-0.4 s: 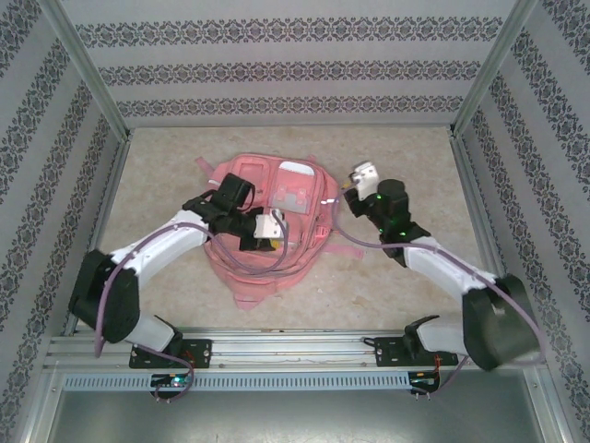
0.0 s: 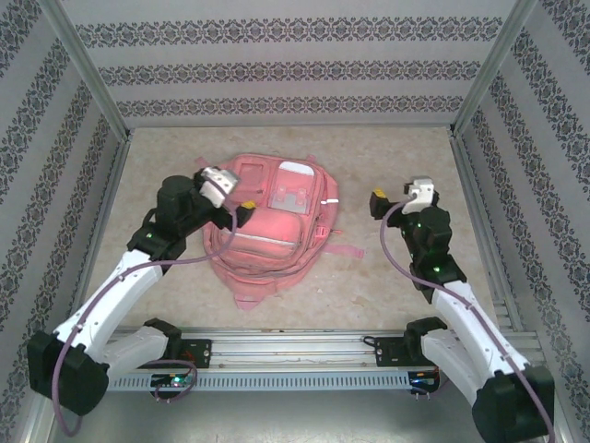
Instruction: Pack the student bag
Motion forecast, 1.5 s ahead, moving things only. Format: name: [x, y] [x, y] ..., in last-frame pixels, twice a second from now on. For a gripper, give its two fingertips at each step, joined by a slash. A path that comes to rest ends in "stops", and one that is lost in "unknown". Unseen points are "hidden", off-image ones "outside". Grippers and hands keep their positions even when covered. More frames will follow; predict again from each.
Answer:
robot's left gripper: [225, 177]/[252, 202] [180, 219]/[212, 225] [180, 207]/[211, 210] [180, 206]/[210, 209]
robot's right gripper: [378, 189]/[414, 187] [386, 223]/[419, 224] [385, 206]/[416, 207] [387, 204]/[419, 206]

